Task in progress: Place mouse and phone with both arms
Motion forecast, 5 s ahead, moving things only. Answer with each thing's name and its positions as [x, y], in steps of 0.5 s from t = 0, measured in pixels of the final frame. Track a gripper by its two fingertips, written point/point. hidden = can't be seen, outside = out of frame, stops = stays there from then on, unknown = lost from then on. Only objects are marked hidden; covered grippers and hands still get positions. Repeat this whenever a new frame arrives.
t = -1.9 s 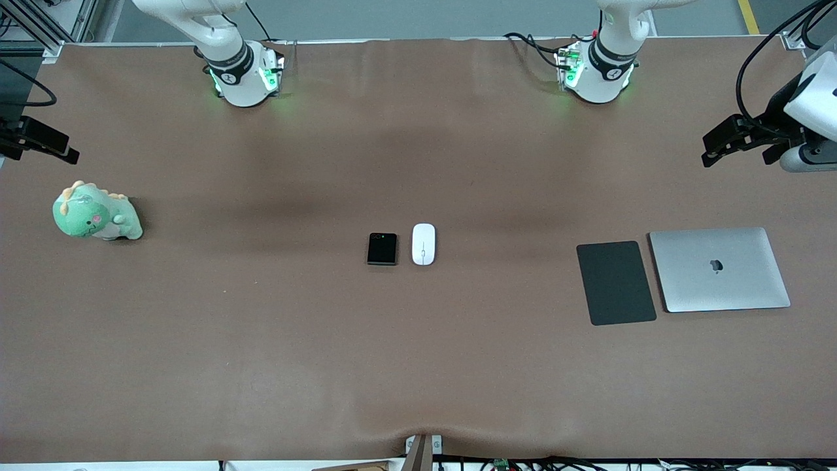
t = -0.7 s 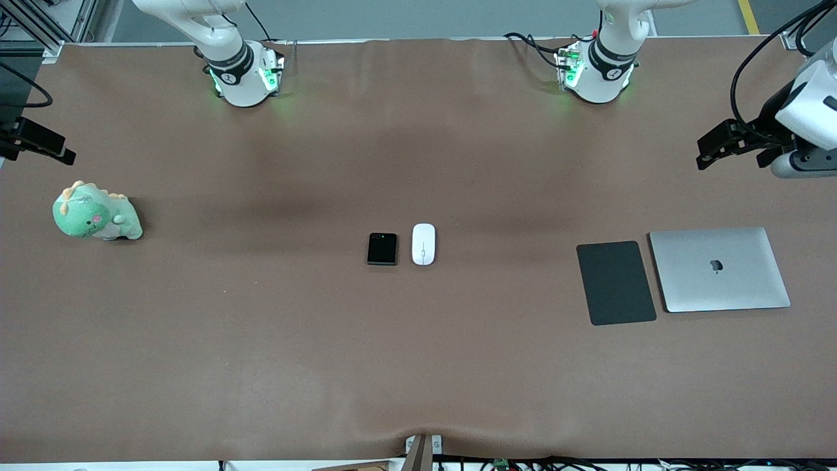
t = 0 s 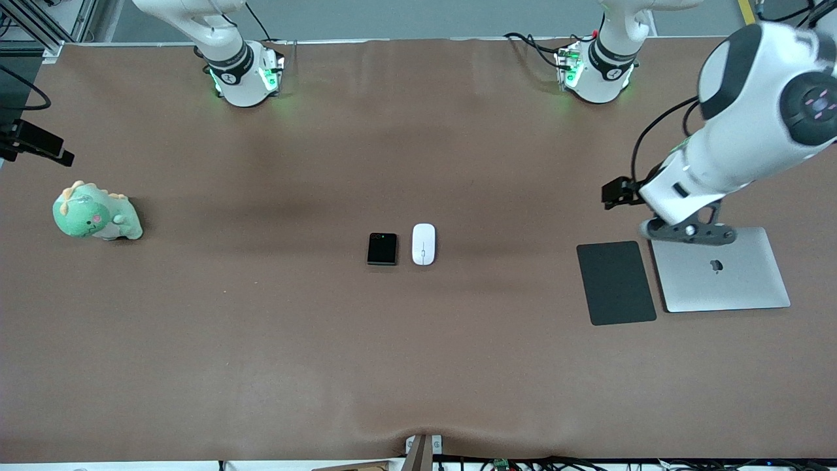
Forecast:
robot's left gripper: [607, 205]/[655, 210] [545, 235]/[588, 240] [486, 248]/[525, 251] [443, 247]/[480, 248] [416, 254]/[451, 253] [408, 255]/[441, 253] [407, 250]/[434, 249] [406, 246]/[428, 246] [410, 252]/[432, 251] [444, 278]/[468, 277] [514, 305]/[541, 302]
robot's right gripper: [19, 157]/[71, 161] [30, 165]/[80, 170] [36, 171]/[86, 176] [51, 182]/[99, 187] [64, 192]/[111, 196] [90, 213]/[135, 217] [112, 230]/[155, 232] [154, 243]/[196, 244] [194, 249]/[234, 250] [238, 248]/[278, 247] [291, 251]/[329, 250]

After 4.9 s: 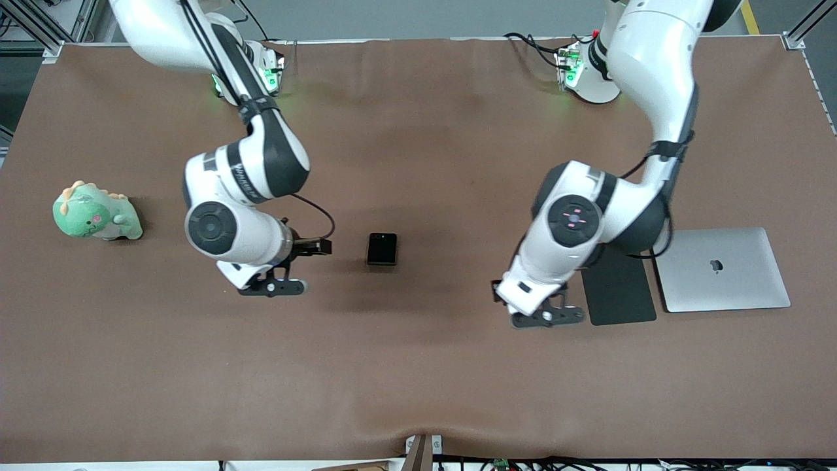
white computer mouse: hidden [588, 315] [625, 311] [637, 301] [626, 291] [619, 287] stops
small black phone: [382, 249] [382, 249] [382, 249] [382, 249] [382, 249] [382, 249] [377, 249] [351, 255] [324, 261] [295, 265] [251, 264]
robot's left gripper: [504, 301]/[530, 299] [578, 323]/[605, 320] [629, 321]/[655, 318] [630, 308]/[654, 305] [614, 293]/[637, 291] [611, 290]/[633, 287] [609, 290]/[631, 288] [608, 291]/[630, 289] [605, 291]/[629, 289] [611, 303]/[647, 300] [647, 304]/[688, 299]
robot's right gripper: [284, 250]/[323, 249] [328, 251]/[365, 252] [344, 249]/[379, 250] [354, 250]/[388, 253] [363, 247]/[396, 250] [366, 246]/[399, 249] [372, 245]/[398, 247] [365, 249]/[391, 252] [333, 255]/[360, 261] [285, 259]/[312, 264] [241, 259]/[268, 263]

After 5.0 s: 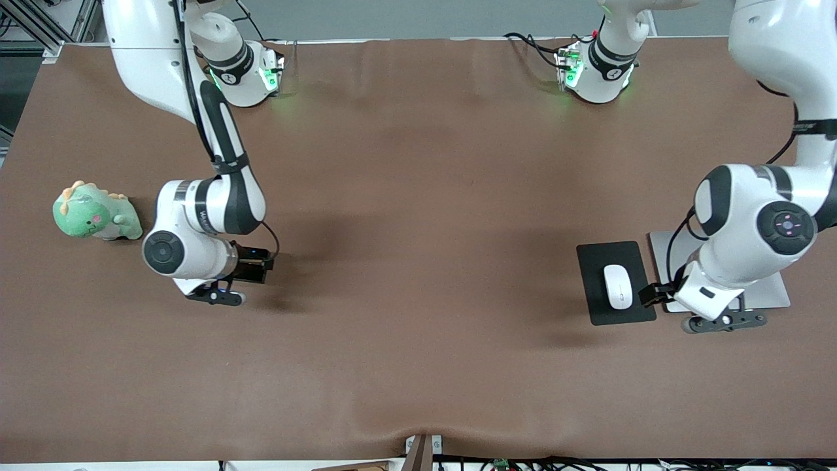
small black phone: [251, 264] [213, 261] [183, 253] [185, 241] stops
robot's left gripper: [647, 304]/[689, 299] [691, 294]/[738, 286] [716, 250]/[769, 242] [728, 197]/[785, 192] [720, 169]/[777, 165] [704, 158]/[760, 156] stops
robot's right gripper: [240, 259]/[268, 263] [203, 257]/[231, 259] [171, 249]/[198, 250] [173, 235]/[198, 236] [171, 235]/[202, 237] [156, 259]/[190, 258] [122, 281]/[161, 279] [87, 286]/[129, 284] [49, 282]/[95, 280] [25, 265]/[71, 263] [4, 232]/[50, 229]

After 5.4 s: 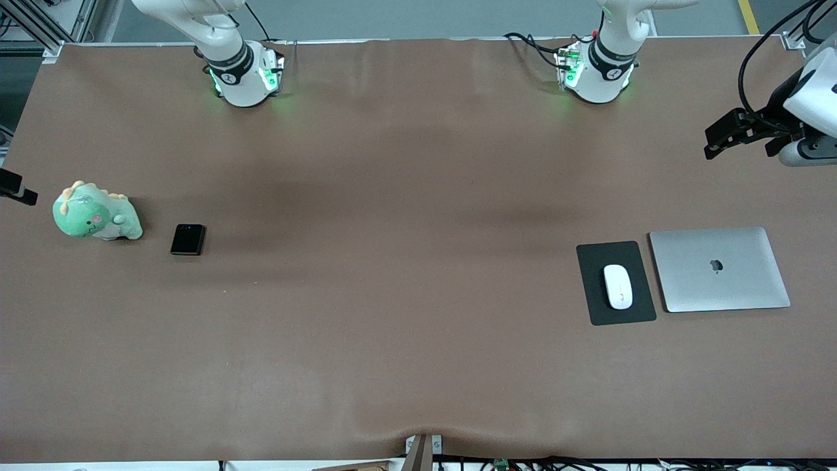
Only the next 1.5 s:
robot's left gripper: [708, 155]/[764, 152] [711, 155]/[767, 152] [718, 154]/[775, 151] [726, 155]/[783, 151]
robot's right gripper: outside/[36, 200] [0, 185]/[52, 177] [20, 177]/[74, 166] [16, 178]/[71, 167]

